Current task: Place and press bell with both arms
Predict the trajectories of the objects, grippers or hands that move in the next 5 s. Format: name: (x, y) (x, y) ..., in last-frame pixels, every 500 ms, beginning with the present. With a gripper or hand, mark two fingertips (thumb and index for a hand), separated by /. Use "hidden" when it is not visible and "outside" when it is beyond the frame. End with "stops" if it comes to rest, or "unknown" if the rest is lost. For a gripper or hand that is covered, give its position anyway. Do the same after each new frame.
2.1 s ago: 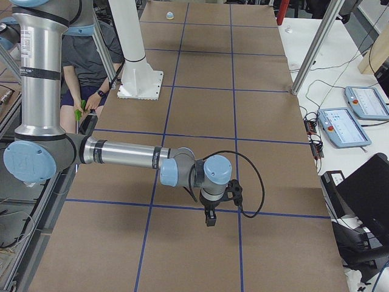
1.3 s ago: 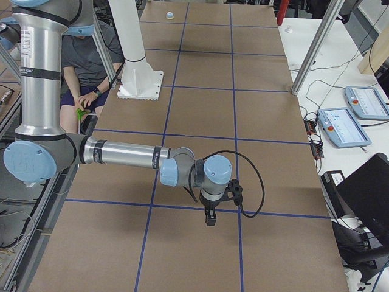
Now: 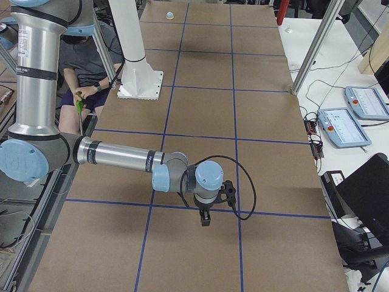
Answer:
human hand on the left: (82, 100)/(80, 106) (82, 99)/(82, 104) (85, 87)/(86, 91) (89, 77)/(89, 82) (91, 77)/(92, 82) stops
human hand on the right: (77, 91)/(80, 97) (78, 87)/(81, 94) (79, 86)/(83, 92) stops
robot's left gripper: (215, 4)/(212, 9) (203, 14)/(200, 19) (188, 15)/(187, 20) (179, 17)/(177, 22) (174, 19)/(171, 24) (171, 20)/(168, 24) (170, 21)/(167, 25) (169, 21)/(165, 25) (167, 22)/(164, 26) stops
robot's right gripper: (201, 199)/(204, 220) (200, 199)/(203, 220) (199, 199)/(202, 221) (197, 200)/(200, 222) (195, 201)/(198, 223) (191, 203)/(194, 225) (190, 204)/(192, 226) (188, 205)/(190, 226) (187, 205)/(189, 227) (186, 206)/(187, 228) (185, 206)/(186, 228)

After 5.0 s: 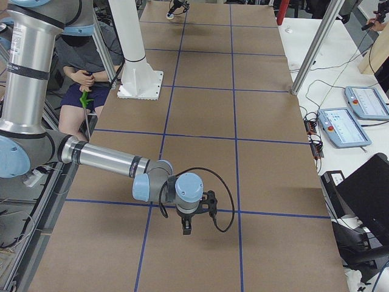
small blue and white bell: (170, 16) (170, 16) (170, 16) (170, 16) (170, 16) (170, 16) (170, 16) (170, 16) (171, 16) (174, 18) (183, 21)
robot's left gripper: (165, 23)/(161, 26) (166, 23)/(162, 27) (166, 24)/(162, 28) (166, 24)/(162, 28) (165, 25)/(162, 28) (165, 25)/(162, 28) (164, 25)/(162, 28) (165, 26)/(162, 29) (165, 26)/(162, 28) (168, 27)/(166, 30) (179, 30)/(177, 32)

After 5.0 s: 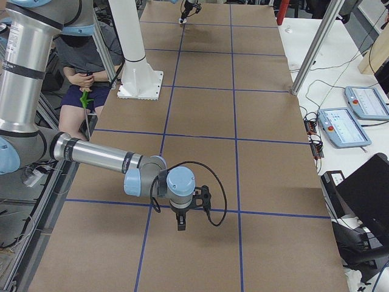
small blue and white bell: (182, 21) (198, 24) (209, 30) (215, 41) (221, 53) (219, 63) (215, 74) (210, 85) (211, 87) stops
human hand on the left: (91, 76)/(93, 80) (91, 76)/(93, 80) (90, 79)/(92, 84) (88, 87)/(88, 92) (86, 95)/(84, 101) (86, 99)/(83, 105) (86, 101)/(83, 107) (86, 103)/(83, 110) stops
human hand on the right: (81, 86)/(85, 91) (81, 86)/(85, 91) (81, 87)/(85, 92) (81, 88)/(85, 93) (81, 90)/(85, 94) (82, 92)/(85, 97) (83, 95)/(86, 100) (83, 97)/(86, 102) stops
robot's left gripper: (178, 30)/(176, 32) (193, 32)/(191, 35) (208, 34)/(206, 37) (219, 37)/(217, 40) (220, 52)/(220, 57) (213, 73)/(213, 79) (207, 82)/(207, 88) (208, 86)/(208, 91) (208, 85)/(208, 92) (210, 82)/(210, 90) (225, 67)/(227, 74)
robot's right gripper: (180, 202)/(181, 224) (181, 202)/(182, 224) (181, 203)/(182, 225) (182, 204)/(183, 226) (182, 206)/(183, 228) (181, 207)/(182, 229) (181, 207)/(182, 229) (182, 207)/(183, 229) (182, 207)/(183, 229) (182, 207)/(183, 229) (188, 201)/(190, 223)

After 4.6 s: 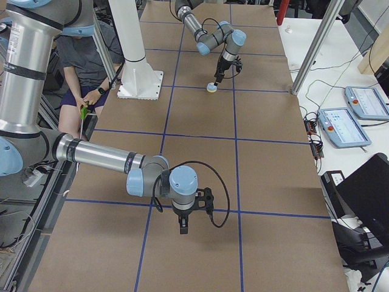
robot's left gripper: (212, 81)/(212, 88) (227, 65)/(229, 71) (230, 50)/(229, 55) (225, 33)/(222, 38) (219, 14)/(216, 19) outside/(209, 3) outside/(206, 2) outside/(204, 3) stops
robot's right gripper: (182, 206)/(183, 228) (189, 200)/(192, 221) (205, 179)/(211, 199) (221, 147)/(227, 166) (229, 111)/(234, 127) (225, 86)/(228, 100) (216, 73)/(216, 84) (216, 70)/(215, 78) (212, 77)/(212, 78) (211, 82)/(211, 82) (211, 84)/(211, 84)

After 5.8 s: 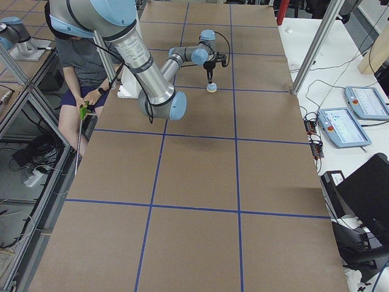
robot's left gripper: outside/(201, 3) outside/(201, 3) outside/(202, 3) outside/(203, 5) (208, 1)/(206, 6) (209, 2)/(207, 6) (209, 2)/(206, 7) stops
robot's right gripper: (210, 84)/(210, 84) (214, 77)/(214, 77) (225, 79)/(225, 85) (236, 97)/(240, 109) (236, 134)/(242, 149) (219, 174)/(223, 193) (202, 190)/(203, 212) (200, 193)/(200, 214) stops

